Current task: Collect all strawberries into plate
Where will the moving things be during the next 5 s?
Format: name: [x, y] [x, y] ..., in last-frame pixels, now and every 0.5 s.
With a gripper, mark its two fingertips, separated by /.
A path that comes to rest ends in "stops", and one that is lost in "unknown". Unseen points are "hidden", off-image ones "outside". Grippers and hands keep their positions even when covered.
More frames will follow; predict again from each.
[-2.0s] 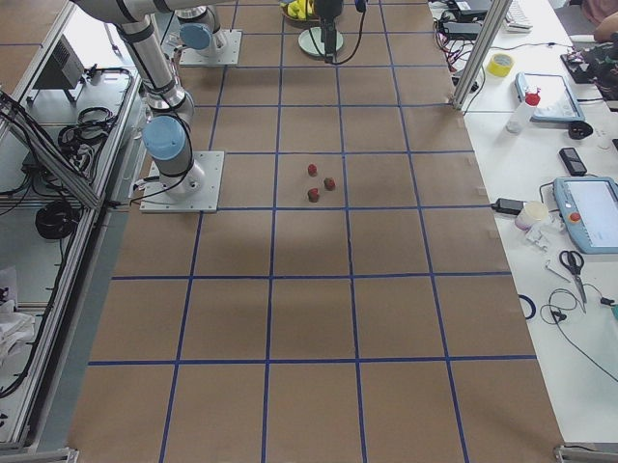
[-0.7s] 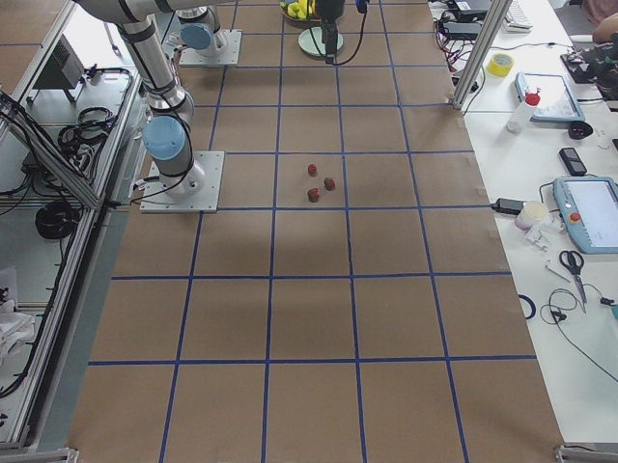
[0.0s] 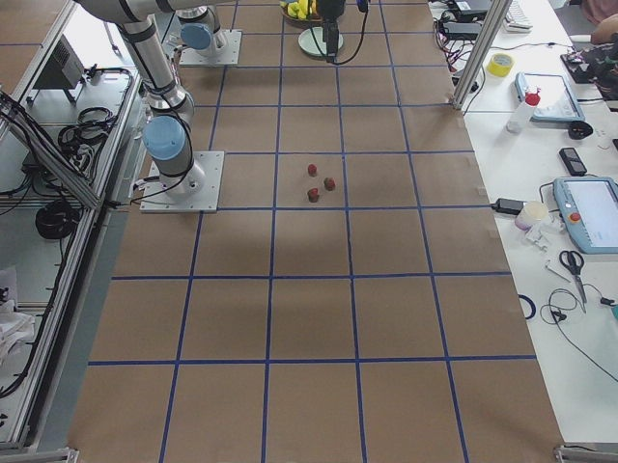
red strawberry: [312, 170] [312, 170] [312, 170] [312, 170] [312, 170] [312, 170] [313, 157] [316, 124] [318, 101] [320, 93] [321, 93]
robot's right gripper: [327, 42]/[330, 62] [329, 48]/[333, 67] [331, 80]/[335, 100] [325, 127]/[328, 148] [314, 152]/[315, 172] [310, 161]/[310, 176] [313, 161]/[312, 168] [320, 115]/[318, 122] [320, 91]/[317, 97] [321, 89]/[317, 95] [330, 83]/[322, 99]

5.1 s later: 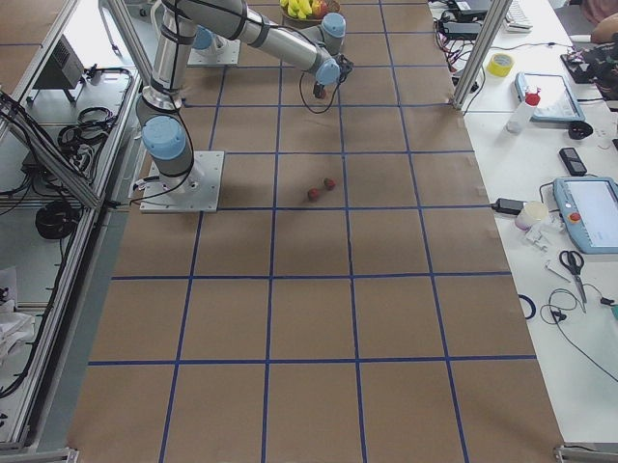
red strawberry: [329, 183] [329, 183] [329, 183] [329, 183] [329, 183] [329, 180] [330, 168] hidden hidden hidden hidden
robot's left gripper: outside outside [338, 35]/[341, 46] [334, 68]/[337, 80] [325, 80]/[328, 92] [321, 87]/[323, 97] [321, 92]/[322, 97] [327, 78]/[329, 83] [333, 47]/[334, 51] [329, 40]/[328, 44] [329, 34]/[328, 42]
robot's right gripper: [331, 83]/[324, 99] [342, 101]/[338, 121] [340, 140]/[341, 161] [331, 159]/[333, 179] [327, 171]/[329, 188] [327, 177]/[327, 184] [329, 158]/[328, 164] [324, 119]/[322, 125] [320, 90]/[317, 96] [316, 88]/[313, 94] [322, 84]/[315, 101]

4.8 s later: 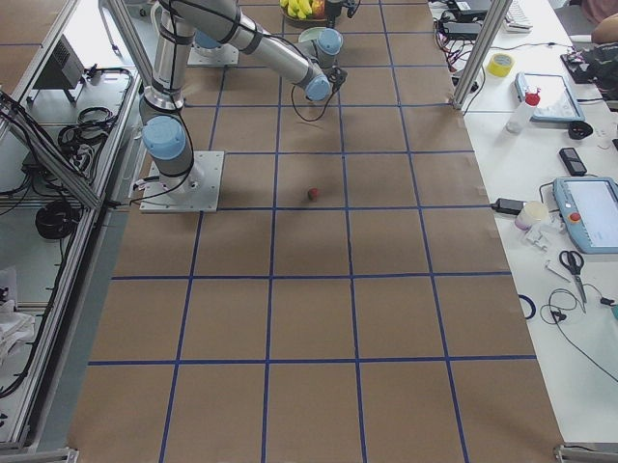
robot's left gripper: [327, 39]/[327, 44] [334, 21]/[333, 33] [337, 26]/[339, 39] [333, 64]/[335, 77] [326, 82]/[324, 95] [320, 89]/[319, 101] [321, 89]/[320, 101] [321, 92]/[321, 99] [323, 89]/[323, 94] [331, 61]/[331, 65] [334, 36]/[333, 40]
robot's right gripper: [317, 85]/[310, 98] [329, 92]/[324, 110] [331, 125]/[331, 144] [320, 165]/[321, 187] [311, 181]/[313, 201] [310, 186]/[312, 201] [313, 184]/[313, 191] [318, 150]/[317, 157] [314, 113]/[311, 119] [312, 93]/[308, 100] [313, 82]/[310, 89]

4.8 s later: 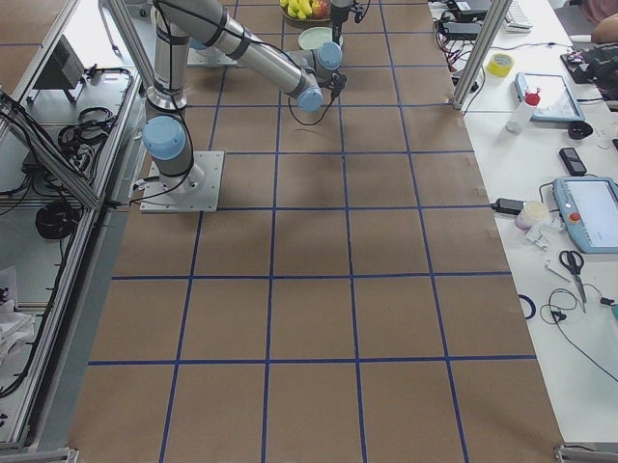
robot's left gripper: [334, 44]/[334, 49] [331, 33]/[330, 38] [327, 32]/[327, 39] [333, 25]/[333, 35] [332, 43]/[337, 54] [319, 66]/[329, 76] [311, 78]/[323, 88] [312, 82]/[322, 92] [317, 86]/[322, 90] [331, 65]/[334, 69] [333, 32]/[334, 36]
robot's right gripper: [312, 86]/[309, 92] [312, 82]/[308, 89] [317, 75]/[309, 93] [329, 86]/[324, 106] [332, 105]/[330, 125] [334, 72]/[333, 91] [337, 58]/[340, 77] [346, 54]/[349, 73] stops

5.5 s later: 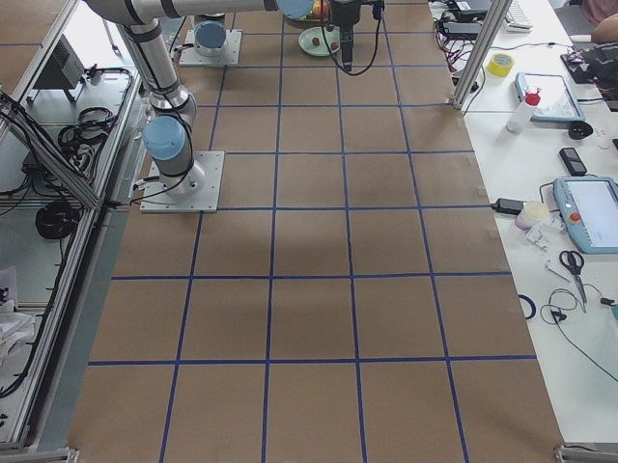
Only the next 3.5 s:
robot's left gripper: [326, 30]/[327, 33] [326, 27]/[327, 34] [333, 13]/[334, 25] outside/[336, 8] outside outside stops

